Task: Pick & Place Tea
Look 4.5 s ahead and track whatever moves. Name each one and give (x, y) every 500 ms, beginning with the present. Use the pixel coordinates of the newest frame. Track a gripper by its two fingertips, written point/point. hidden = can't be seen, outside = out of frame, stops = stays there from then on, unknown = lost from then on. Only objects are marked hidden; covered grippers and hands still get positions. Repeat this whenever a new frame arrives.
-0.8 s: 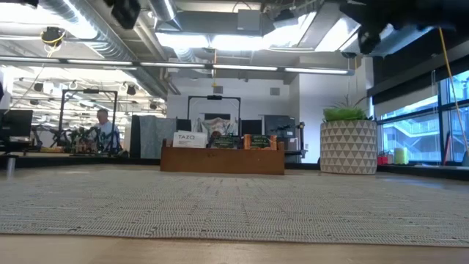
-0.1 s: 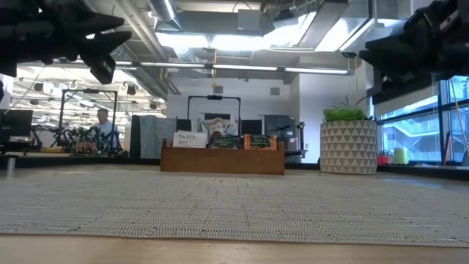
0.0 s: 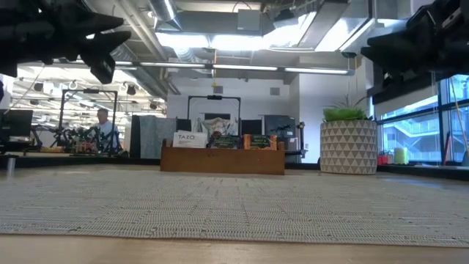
robot's left gripper: (130, 33)/(124, 22) (117, 27)/(110, 16) (114, 47)/(106, 37) stops
robot's right gripper: (365, 43)/(359, 52) (370, 55)/(365, 63) (368, 65)/(364, 69) stops

